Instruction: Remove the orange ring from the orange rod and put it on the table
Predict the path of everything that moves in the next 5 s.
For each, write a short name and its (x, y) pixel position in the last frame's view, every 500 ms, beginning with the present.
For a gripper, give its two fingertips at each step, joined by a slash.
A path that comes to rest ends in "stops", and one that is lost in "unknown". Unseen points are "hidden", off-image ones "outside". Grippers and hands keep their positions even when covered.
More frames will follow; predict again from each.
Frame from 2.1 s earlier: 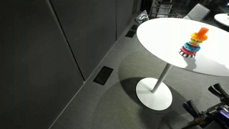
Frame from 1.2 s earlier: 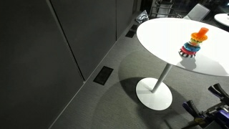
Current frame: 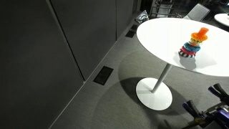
orange ring: (199, 37) (199, 37) (199, 37) (199, 37) (199, 37) (199, 37) (199, 37) (198, 36) (199, 32) (202, 27) (204, 23)
ring stacking toy with orange rod: (192, 44) (192, 44) (192, 44) (192, 44) (192, 44) (192, 44) (192, 44) (192, 43) (192, 41) (194, 38) (196, 35)
gripper: outside/(224, 3) outside/(224, 7) outside/(220, 17) (223, 26)/(209, 27) (218, 32)/(204, 33) (212, 36)/(199, 37) (207, 38)/(194, 39) (203, 37)/(193, 38) (204, 34)/(195, 35) (208, 27)/(200, 28) (210, 24)/(202, 24)

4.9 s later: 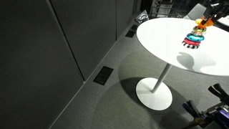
orange ring: (204, 23) (205, 22) (205, 22) (206, 20) (212, 16) (222, 15) (222, 27) (217, 38) (211, 50) (215, 53) (210, 57)
ring stacking toy with orange rod: (196, 35) (196, 35) (196, 35) (191, 42) stops
gripper: (210, 24)/(202, 24) (210, 24)/(202, 24) (211, 24)/(203, 24) (212, 22)/(203, 22) (218, 17)/(210, 17) outside/(220, 17) outside/(219, 28) outside/(217, 39) outside/(218, 45) outside/(219, 47) outside/(226, 38)

